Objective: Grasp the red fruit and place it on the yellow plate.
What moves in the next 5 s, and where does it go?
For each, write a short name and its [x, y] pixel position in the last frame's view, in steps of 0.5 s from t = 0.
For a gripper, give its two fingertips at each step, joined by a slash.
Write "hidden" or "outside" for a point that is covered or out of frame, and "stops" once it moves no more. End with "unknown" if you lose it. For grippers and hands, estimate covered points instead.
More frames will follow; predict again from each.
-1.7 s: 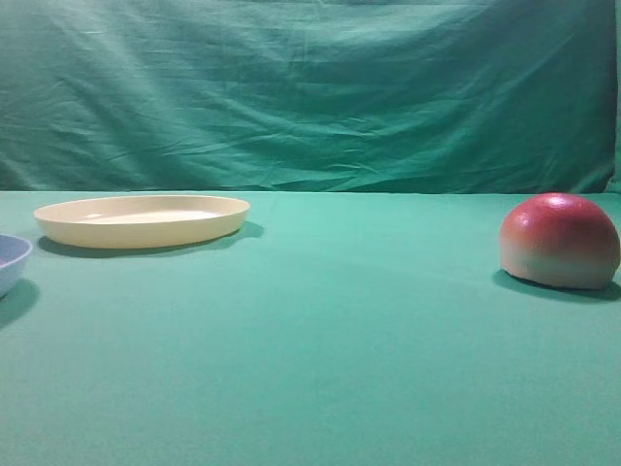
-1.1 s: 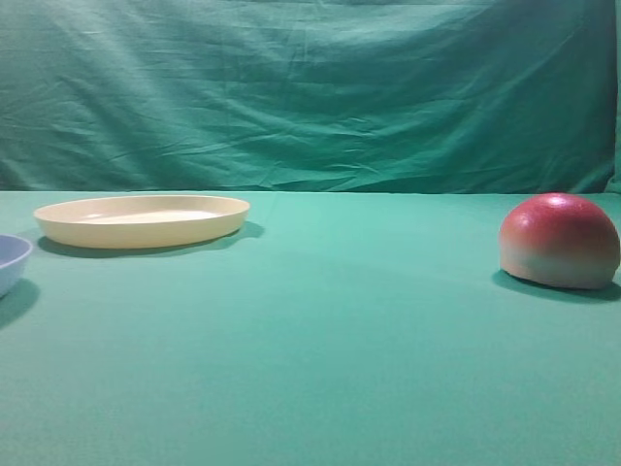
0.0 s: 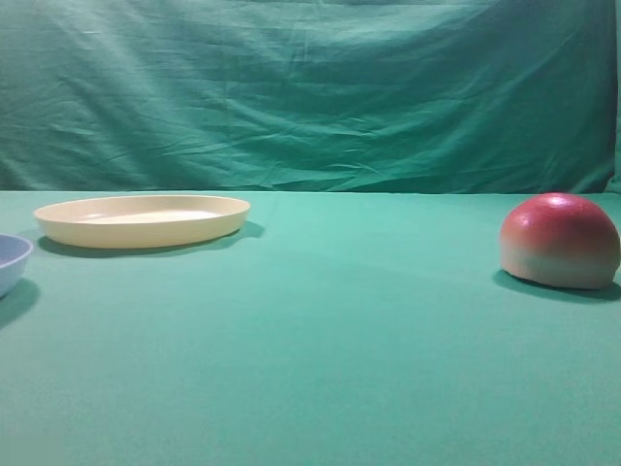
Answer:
red fruit: [560, 241] [560, 241] [560, 241] [560, 241] [560, 241] [562, 240] [565, 239] [444, 184] [262, 104] [161, 92] [160, 162]
black robot gripper: outside outside outside outside outside [568, 167]/[619, 153] [535, 243]/[615, 225] [405, 209]/[487, 190] [228, 124]/[302, 104] [125, 109]/[197, 88] [118, 144]/[193, 123]

